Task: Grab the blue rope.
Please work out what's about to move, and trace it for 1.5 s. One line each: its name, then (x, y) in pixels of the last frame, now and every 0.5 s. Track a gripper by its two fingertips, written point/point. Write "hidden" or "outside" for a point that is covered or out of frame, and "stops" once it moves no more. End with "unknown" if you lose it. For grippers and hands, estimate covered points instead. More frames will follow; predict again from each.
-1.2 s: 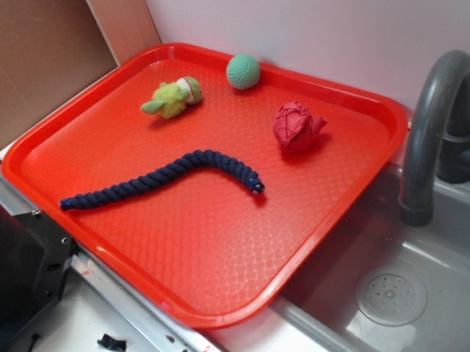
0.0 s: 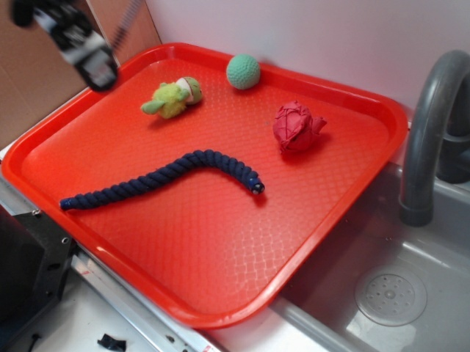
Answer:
robot's right gripper: (89, 48)/(111, 70) (164, 104)/(190, 134) (185, 137)/(205, 168) (195, 157)/(208, 183)

